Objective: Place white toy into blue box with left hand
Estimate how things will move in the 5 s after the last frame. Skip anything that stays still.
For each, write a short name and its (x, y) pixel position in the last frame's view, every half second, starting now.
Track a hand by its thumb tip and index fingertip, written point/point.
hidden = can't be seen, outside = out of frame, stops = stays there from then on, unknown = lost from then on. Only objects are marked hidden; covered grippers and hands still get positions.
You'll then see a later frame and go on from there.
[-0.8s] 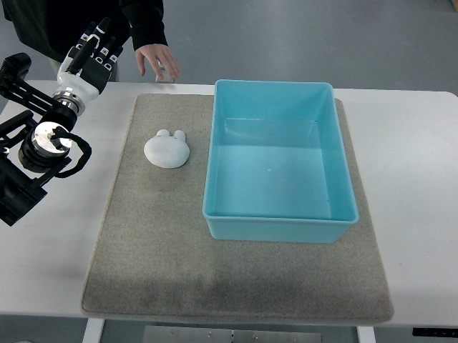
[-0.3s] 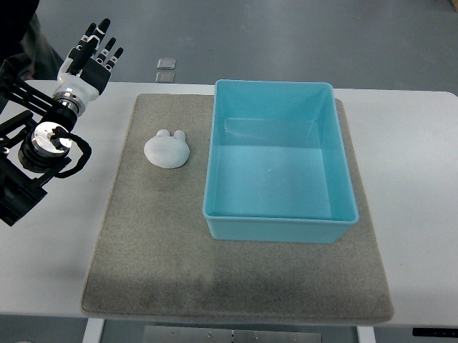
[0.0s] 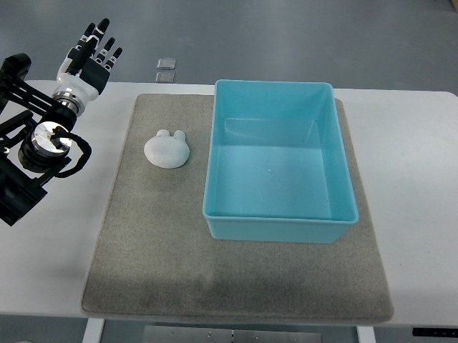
black and white robot hand: (107, 20)/(92, 24) (108, 23)/(93, 24) (128, 46)/(114, 29) (147, 69)/(134, 33) (157, 103)/(152, 52) (151, 137)/(163, 84) (145, 153)/(165, 104) (153, 163)/(178, 117) (162, 173)/(191, 129) (162, 174)/(189, 138) (165, 164)/(184, 139)

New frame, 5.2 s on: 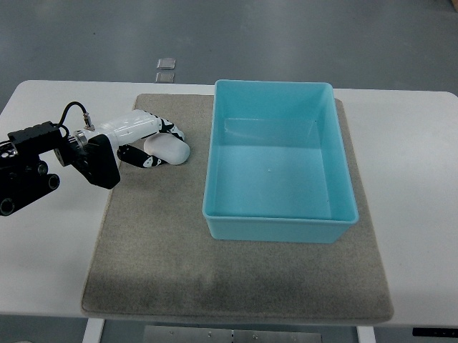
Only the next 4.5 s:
white bunny toy: (167, 146) (164, 81) (236, 138) (277, 177) (276, 191) stops
black and white robot hand: (165, 161)/(182, 139) (165, 96)/(177, 72) (232, 151)/(250, 125) (265, 190)/(297, 155) (258, 199)/(307, 149) (255, 141)/(280, 77) (212, 58)/(197, 2) (150, 26)/(124, 5) (120, 19)/(101, 15) (106, 23)/(92, 28)

